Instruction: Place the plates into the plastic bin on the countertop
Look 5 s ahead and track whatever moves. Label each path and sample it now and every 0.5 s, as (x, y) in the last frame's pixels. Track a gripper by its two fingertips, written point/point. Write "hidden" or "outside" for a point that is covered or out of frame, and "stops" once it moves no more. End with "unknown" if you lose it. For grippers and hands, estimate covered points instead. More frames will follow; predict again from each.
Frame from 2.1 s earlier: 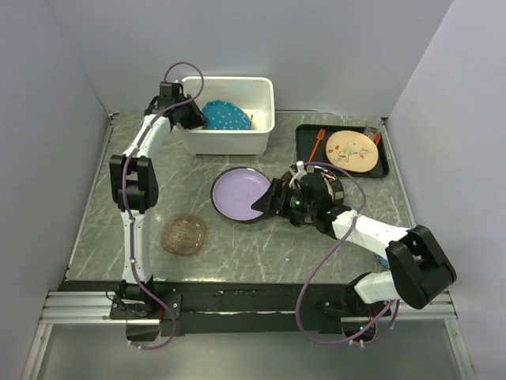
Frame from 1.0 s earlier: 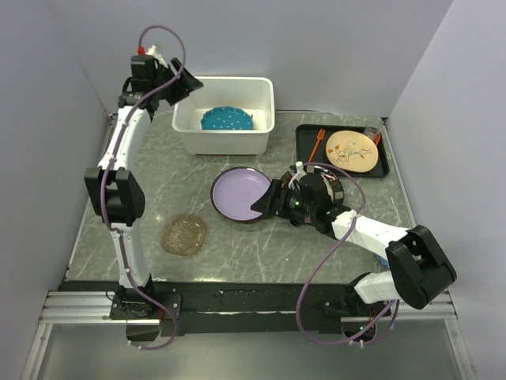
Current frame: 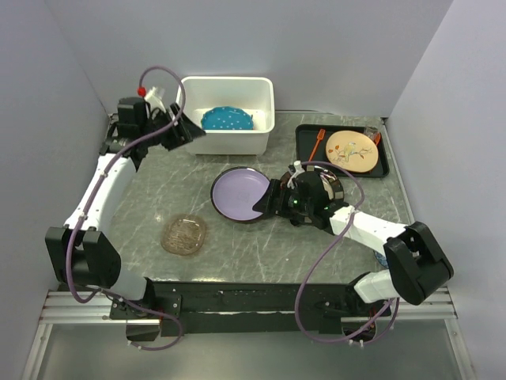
purple plate: (241, 194) (241, 194) (241, 194) (241, 194) (242, 194) (243, 193) (242, 193) (241, 190) (240, 183) (240, 181) (238, 176)
robot's left gripper: (192, 139)/(204, 132) (202, 175)/(214, 168) (207, 189)/(219, 182) (211, 197)/(222, 192) (213, 197)/(222, 192) (217, 197)/(220, 196) (217, 198)/(218, 198) (214, 195)/(214, 195) (212, 185)/(213, 185) (211, 183)/(212, 183) (210, 176)/(210, 176)

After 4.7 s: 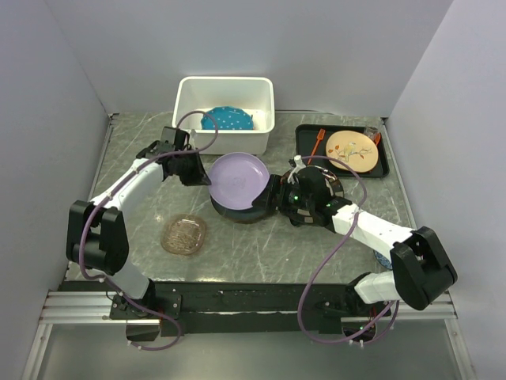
purple plate: (239, 181) (236, 172) (236, 164) (236, 156) (237, 144) (235, 134) (231, 112) (226, 95) (228, 91) (225, 92) (224, 99)
robot's left gripper: (210, 182)/(210, 182) (207, 173)/(208, 173) (206, 171)/(206, 170) (206, 159)/(207, 159) (208, 147)/(208, 147) (205, 136)/(205, 136) (202, 118)/(203, 118) (199, 106)/(200, 105) (202, 103)/(202, 102) (200, 104)/(201, 104) (199, 111)/(200, 111)

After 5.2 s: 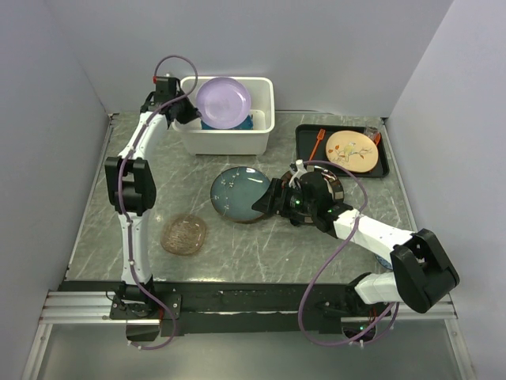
purple plate: (224, 103) (224, 108) (225, 112) (226, 118) stops
robot's left gripper: (200, 115)/(201, 115) (201, 119)/(202, 119) (202, 121)/(204, 120) (197, 123)/(208, 115) (186, 95)/(201, 84) (205, 152)/(222, 145) (201, 172)/(218, 165) (201, 183)/(218, 176) (202, 190)/(217, 184) (204, 191)/(216, 186) (207, 195)/(216, 192)
robot's right gripper: (253, 206)/(270, 210) (253, 206)/(270, 210) (253, 207)/(271, 210) (253, 207)/(271, 210) (255, 207)/(272, 210) (254, 205)/(273, 208) (254, 205)/(273, 208) (258, 198)/(278, 202) (260, 191)/(280, 196) (259, 193)/(276, 197) (257, 194)/(274, 198)

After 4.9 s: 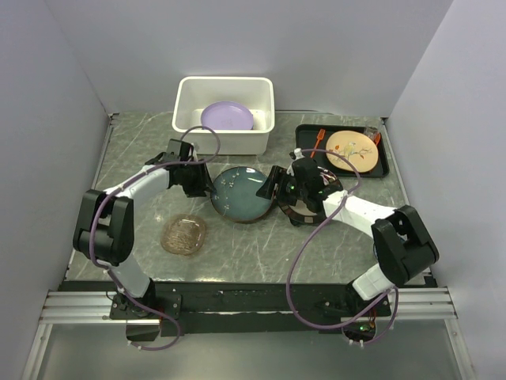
dark teal plate: (241, 194) (241, 194) (241, 194) (239, 194) (236, 196) (235, 197) (235, 196) (233, 194) (228, 193) (215, 192) (207, 185)
robot's left gripper: (206, 195)/(216, 191) (211, 195)/(213, 194) (212, 194)/(213, 194) (210, 194)/(211, 194) (205, 197)/(206, 197) (200, 203)/(210, 200) (208, 205)/(212, 203) (213, 198)/(213, 198) (204, 195)/(204, 195) (190, 192)/(190, 192) (183, 186)/(183, 185)
robot's right gripper: (258, 193)/(274, 198) (256, 194)/(272, 199) (254, 193)/(269, 197) (254, 193)/(268, 197) (250, 196)/(264, 200) (246, 196)/(258, 200) (245, 197)/(257, 200) (244, 197)/(258, 201) (245, 197)/(261, 201) stops

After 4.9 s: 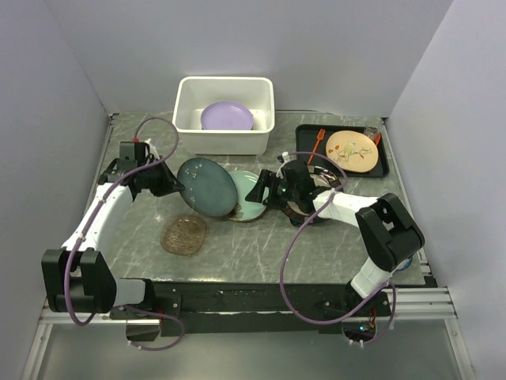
dark teal plate: (207, 187) (204, 170) (201, 151) (205, 133) (207, 113) (207, 97) (205, 90) (205, 91) (213, 101) (226, 113) (224, 114)
robot's left gripper: (183, 187)/(183, 187) (179, 171)/(179, 171) (175, 153)/(175, 152) (178, 136)/(178, 135) (180, 116)/(180, 116) (181, 103)/(181, 103) (181, 95)/(181, 95) (180, 95)/(180, 95) (193, 104)/(193, 104) (206, 116)/(206, 115) (203, 116)/(204, 115)
robot's right gripper: (246, 198)/(263, 202) (246, 198)/(262, 202) (245, 198)/(262, 202) (246, 190)/(264, 194) (251, 188)/(269, 191) (255, 189)/(274, 192) (257, 190)/(276, 192) stops

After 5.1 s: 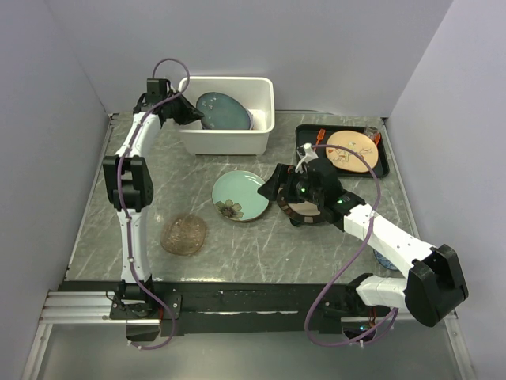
robot's left gripper: (202, 116)/(203, 115) (194, 116)/(203, 106) (182, 100)/(197, 86) (202, 105)/(220, 95) (243, 165)/(260, 160) (254, 179)/(269, 174) (263, 179)/(276, 173) (273, 178)/(286, 173) (277, 177)/(291, 173) (278, 178)/(290, 175) (277, 180)/(289, 177)
robot's right gripper: (259, 190)/(279, 192) (258, 196)/(278, 198) (258, 196)/(278, 197) (268, 191)/(288, 194) (306, 189)/(326, 201) (337, 190)/(356, 207) (336, 197)/(352, 213) (336, 199)/(346, 209) (337, 205)/(339, 207) (335, 203)/(337, 205) (331, 202)/(332, 204)

